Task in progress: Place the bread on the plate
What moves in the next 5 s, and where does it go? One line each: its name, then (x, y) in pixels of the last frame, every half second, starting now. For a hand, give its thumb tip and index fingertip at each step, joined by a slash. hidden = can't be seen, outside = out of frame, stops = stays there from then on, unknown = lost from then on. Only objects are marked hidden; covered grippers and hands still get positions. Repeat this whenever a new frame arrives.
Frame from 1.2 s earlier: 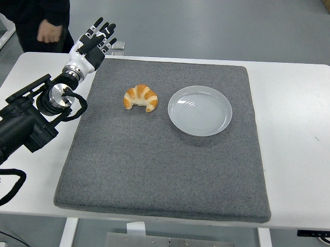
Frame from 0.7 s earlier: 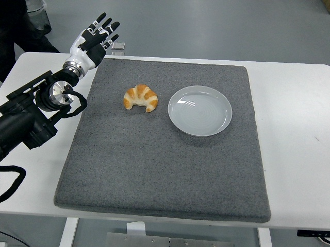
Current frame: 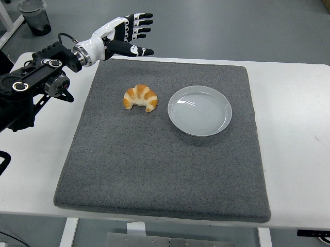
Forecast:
golden striped croissant: (141, 98) (141, 98) (141, 98) (141, 98) (141, 98) (141, 98) (141, 98) (142, 94) (148, 77) (160, 52) (180, 51)
right hand (black and white robot hand): (153, 52)/(153, 15) (146, 78)/(159, 41) (136, 99)/(160, 69) (138, 107)/(161, 79) (141, 113)/(162, 87) (145, 109)/(162, 88) (146, 108)/(158, 95) (147, 103)/(159, 92) (153, 85)/(166, 74) (166, 61)/(179, 49) (186, 60)/(200, 47)

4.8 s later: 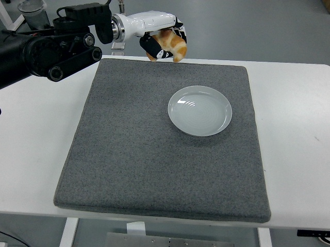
golden striped croissant: (167, 45) (198, 58) (214, 78) (211, 100) (200, 113) (193, 115) stops
right hand (black and white robot hand): (173, 55)/(186, 42) (203, 67)/(218, 54) (219, 87)/(236, 74) (215, 108)/(231, 97) (204, 120)/(219, 110) (197, 123)/(212, 113) (196, 122)/(210, 113) (196, 122)/(216, 109) (206, 112)/(230, 80) (220, 85)/(230, 44) (206, 59)/(200, 30)

